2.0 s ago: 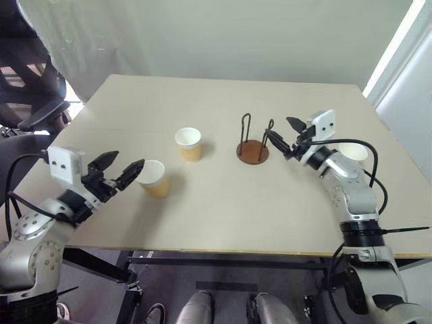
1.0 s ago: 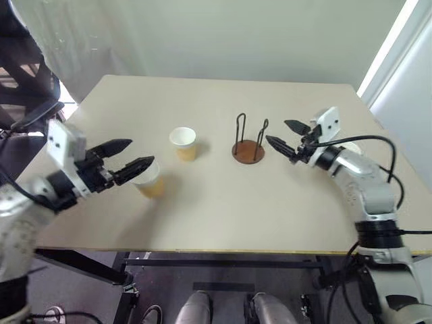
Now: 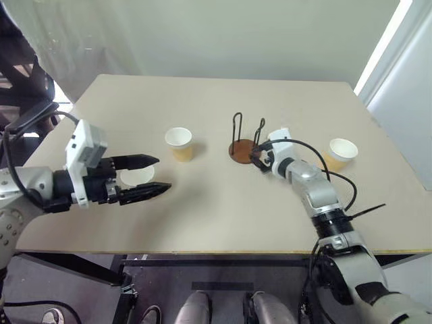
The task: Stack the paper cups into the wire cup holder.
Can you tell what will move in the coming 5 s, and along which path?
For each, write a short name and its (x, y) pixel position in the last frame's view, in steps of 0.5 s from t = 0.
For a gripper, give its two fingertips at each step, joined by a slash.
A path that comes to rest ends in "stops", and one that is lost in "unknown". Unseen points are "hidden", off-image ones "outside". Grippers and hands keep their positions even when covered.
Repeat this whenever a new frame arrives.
wire cup holder with wooden base: (246, 141) (244, 142) (239, 158) (237, 183) (237, 189) (240, 193) stops
left gripper: (160, 160)/(172, 184) (158, 161)/(171, 185) (159, 161)/(172, 185) (160, 160)/(172, 185) (161, 161)/(173, 185) (160, 160)/(170, 184) (167, 158)/(176, 182) (167, 165)/(178, 190) (163, 167)/(175, 191) (162, 161)/(174, 186) (159, 158)/(172, 184)
right gripper: (261, 146)/(250, 155) (255, 142)/(245, 148) (250, 157)/(246, 162) (249, 179)/(245, 186) (254, 181)/(247, 196) (289, 183)/(283, 204) (332, 119)/(325, 143) (338, 134)/(333, 155) (336, 149)/(333, 169) (336, 156)/(332, 167) (336, 160)/(331, 165)

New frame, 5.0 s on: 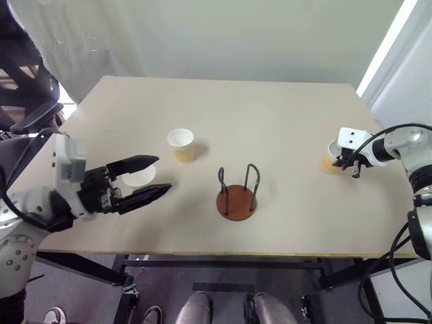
yellow and white paper cup: (337, 157) (300, 117) (229, 141) (239, 156) (243, 165) (242, 164) (241, 168) (239, 177) (238, 187) (235, 192) (236, 192)
left gripper: (159, 158)/(172, 184) (155, 169)/(168, 194) (161, 180)/(173, 205) (160, 182)/(173, 207) (158, 180)/(172, 205) (155, 173)/(170, 197) (150, 173)/(166, 197) (143, 169)/(157, 192) (137, 164)/(149, 187) (139, 170)/(144, 194) (142, 181)/(142, 205)
right gripper: (336, 160)/(331, 165) (315, 119)/(304, 132) (240, 145)/(234, 157) (249, 160)/(245, 171) (252, 170)/(249, 180) (250, 170)/(248, 179) (251, 166)/(249, 177) (258, 140)/(258, 162) (266, 113)/(268, 146) (268, 117)/(271, 153) (271, 119)/(272, 155)

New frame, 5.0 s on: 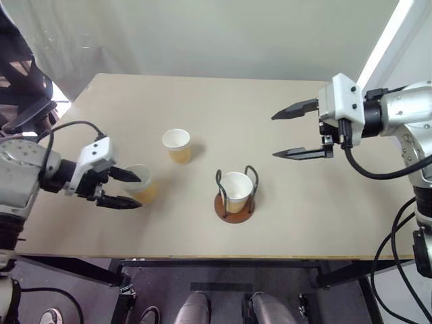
wire cup holder with wooden base: (236, 196) (236, 195) (240, 195) (244, 194) (250, 195) (252, 196) (254, 196) (254, 196) (252, 195) (251, 193) (254, 190)
yellow and white paper cup: (236, 192) (237, 191) (240, 190) (245, 190) (252, 191) (254, 192) (257, 192) (256, 192) (254, 190) stops
yellow and white paper cup: (138, 184) (140, 182) (156, 174) (193, 155) (249, 146) (261, 154) (259, 163) (257, 171) (259, 173) (256, 171) (258, 179)
yellow and white paper cup: (177, 146) (179, 145) (183, 144) (189, 144) (194, 144) (196, 144) (198, 144) stops
left gripper: (142, 181)/(142, 205) (146, 182)/(151, 207) (153, 176)/(160, 186) (186, 152)/(194, 165) (240, 141)/(247, 158) (253, 148)/(259, 166) (252, 159)/(255, 176) (251, 167)/(253, 182) (252, 172)/(254, 186) (264, 156)/(255, 174) (245, 127)/(240, 147)
right gripper: (271, 119)/(272, 155) (273, 124)/(273, 159) (302, 144)/(297, 175) (332, 154)/(318, 183) (363, 162)/(340, 195) (370, 162)/(342, 197) (365, 165)/(335, 198) (356, 180)/(328, 212) (353, 178)/(325, 209) (351, 176)/(322, 206) (345, 170)/(320, 200)

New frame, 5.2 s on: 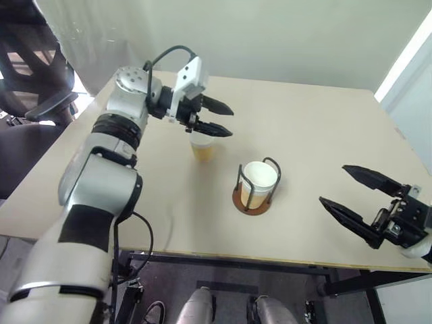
yellow and white paper cup: (203, 145) (200, 146) (199, 146) (212, 124) (246, 110) (266, 143) (262, 152) (262, 159) (262, 173) (260, 181) (256, 181)
left gripper: (234, 114)/(233, 134) (197, 133)/(201, 149) (199, 144)/(204, 156) (211, 126)/(219, 136) (239, 106)/(252, 125) (257, 134)/(268, 158) (256, 144)/(262, 167) (257, 151)/(262, 173) (266, 159)/(261, 179) (271, 122)/(264, 142) (205, 115)/(210, 128)
right gripper: (342, 167)/(319, 197) (333, 171)/(313, 201) (331, 172)/(311, 202) (331, 173)/(312, 203) (331, 176)/(310, 205) (331, 180)/(307, 209) (330, 182)/(307, 211) (331, 182)/(307, 210) (333, 182)/(308, 210) (329, 171)/(306, 199) (321, 151)/(299, 171)

